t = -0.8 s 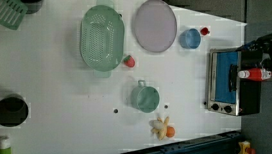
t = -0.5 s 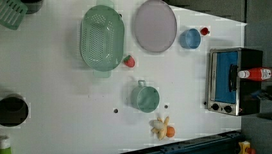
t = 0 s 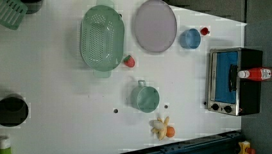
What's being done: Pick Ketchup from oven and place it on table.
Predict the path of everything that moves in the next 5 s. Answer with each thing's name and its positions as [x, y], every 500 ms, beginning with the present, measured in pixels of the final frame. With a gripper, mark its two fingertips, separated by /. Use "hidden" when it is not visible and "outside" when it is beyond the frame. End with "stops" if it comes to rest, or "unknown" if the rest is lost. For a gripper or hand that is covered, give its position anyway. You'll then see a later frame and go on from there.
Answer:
red ketchup bottle: [257, 74] [257, 74] [257, 74] [258, 74] [260, 74] [261, 74] [266, 77] [270, 80] hidden [233, 67] [197, 78]
robot gripper: outside outside outside outside outside [262, 66]/[262, 82] outside outside outside [222, 59]/[238, 76] [189, 72]/[202, 85]

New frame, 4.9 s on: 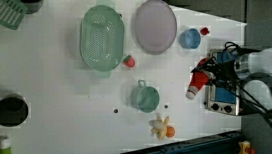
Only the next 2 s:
red ketchup bottle: [201, 77] [187, 80] [173, 82] [169, 76] [166, 74]
robot gripper: [191, 72]/[205, 84] [182, 74]/[194, 86] [174, 74]/[184, 87] [210, 58]/[219, 76] [259, 44]/[264, 68]

